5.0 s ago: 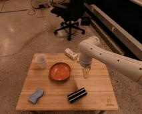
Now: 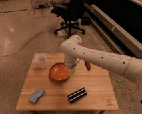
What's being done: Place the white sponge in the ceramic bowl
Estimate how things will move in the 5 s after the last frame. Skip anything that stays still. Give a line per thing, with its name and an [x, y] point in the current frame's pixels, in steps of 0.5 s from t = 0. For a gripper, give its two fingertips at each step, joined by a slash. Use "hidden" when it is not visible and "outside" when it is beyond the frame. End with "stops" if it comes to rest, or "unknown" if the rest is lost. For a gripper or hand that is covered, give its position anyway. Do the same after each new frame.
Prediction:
robot's right gripper: [70, 77]/[65, 70] [73, 79]/[67, 72] [70, 79]/[64, 72] [69, 80]/[64, 73] [62, 83]/[57, 76] [61, 83]/[55, 75] [52, 85]/[46, 78] [51, 85]/[45, 78] [48, 86]/[42, 79] [46, 87]/[40, 80] [45, 88]/[39, 81]

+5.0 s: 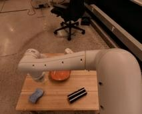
robot's right gripper: [45, 88]/[39, 81] [46, 89]/[39, 83] [43, 90]/[36, 84] [41, 91]/[35, 85] [41, 91]/[35, 85] [42, 91]/[36, 85] [44, 90]/[38, 85] [41, 90]/[34, 85] [43, 89]/[37, 84] [42, 89]/[36, 83] [43, 90]/[37, 85]

